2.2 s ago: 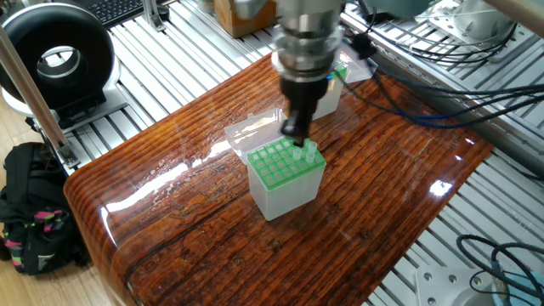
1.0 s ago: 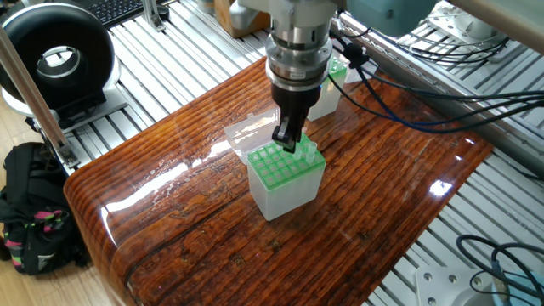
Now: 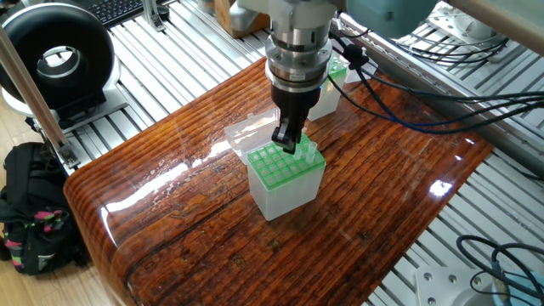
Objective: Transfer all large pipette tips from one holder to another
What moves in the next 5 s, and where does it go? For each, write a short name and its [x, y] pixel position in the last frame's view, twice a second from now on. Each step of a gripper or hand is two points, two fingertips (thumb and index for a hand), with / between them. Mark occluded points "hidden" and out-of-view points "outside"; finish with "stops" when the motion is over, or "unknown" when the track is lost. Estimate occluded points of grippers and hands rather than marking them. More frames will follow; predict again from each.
translucent tip holder with green rack: [280, 168] [280, 168] [280, 168] [280, 168] [280, 168] [281, 171] [281, 171] [289, 175] [290, 179] [290, 181] [293, 189]
large clear pipette tip: [296, 173] [296, 173] [295, 172] [295, 172] [295, 172] [298, 170] [298, 170] [304, 159] [302, 156] [302, 157] [310, 161]
gripper: [291, 158]/[297, 146] [292, 161]/[297, 150] [292, 161]/[297, 151] [292, 159]/[295, 153] [293, 157]/[295, 152] [294, 156]/[297, 150] [299, 150]/[302, 145] [303, 146]/[306, 140] [310, 142]/[313, 138] [304, 136]/[307, 132] [302, 136]/[304, 131]

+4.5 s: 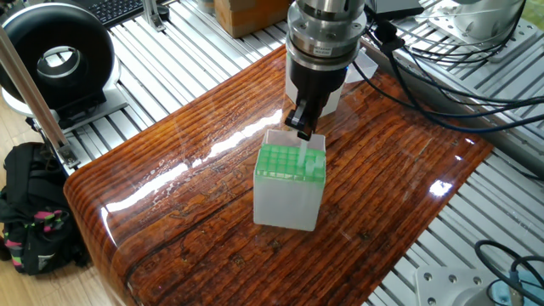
translucent tip holder with green rack: [290, 181] [293, 189] [295, 200] [309, 208] [321, 217] [322, 222] stops
large clear pipette tip: [302, 157] [310, 161] [315, 164] [322, 167] [330, 168] [333, 168] [333, 168] [333, 168] [333, 166] [333, 159] [332, 152]
gripper: [303, 137]/[306, 133] [311, 139]/[314, 135] [317, 142]/[320, 137] [324, 144]/[327, 140] [335, 144]/[338, 140] [338, 143]/[341, 138] [337, 142]/[340, 137] [338, 140]/[341, 135] [333, 135]/[336, 131] [340, 126]/[343, 122] [336, 100]/[338, 96]

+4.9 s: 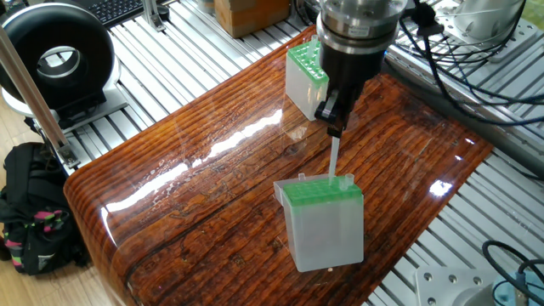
large clear pipette tip: [333, 158] [327, 126] [323, 105] [322, 96] [313, 66] [311, 59] [306, 54] [305, 53] [305, 53] [296, 20] [293, 12]
gripper: [342, 123]/[344, 120] [333, 94]/[334, 90] [324, 85]/[325, 81] [325, 86]/[326, 83] [320, 62]/[321, 60] [308, 37]/[310, 35] [300, 30]/[301, 29] outside outside outside outside

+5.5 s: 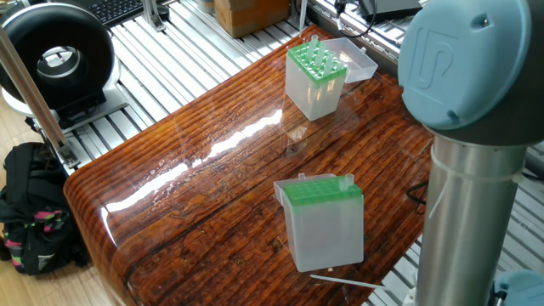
translucent tip holder with green rack: [323, 76] [323, 76] [323, 76] [323, 76] [323, 76] [323, 76] [332, 71] stops
large clear pipette tip: [303, 12] [301, 15] [300, 15] [300, 15] [299, 20] [298, 20] [299, 22] [302, 22] [308, 21] [309, 21] [313, 21]

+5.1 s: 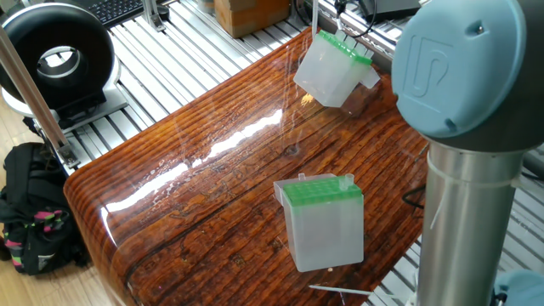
large clear pipette tip: [314, 20] [312, 20] [311, 21] [312, 22] [312, 22] [312, 22] [304, 24] [308, 19] [303, 10] stops
human hand: outside [201, 33]/[215, 24] [266, 60]/[284, 49] [286, 71]/[306, 59] [286, 71]/[306, 59] [286, 71]/[306, 59] outside outside outside outside outside
gripper: outside outside outside outside [287, 1]/[287, 1] [289, 1]/[289, 1] [294, 1]/[294, 0] outside outside outside outside

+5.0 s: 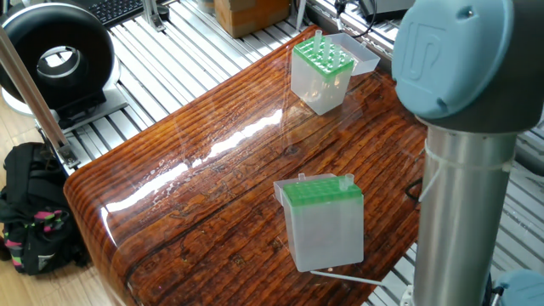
large clear pipette tip: [301, 9] [301, 9] [301, 9] [301, 9] [303, 28] [305, 51] [306, 56] stops
gripper: outside outside outside outside outside outside outside [301, 4]/outside [292, 26]/[298, 22] [298, 33]/[303, 28] [308, 27]/[312, 20]

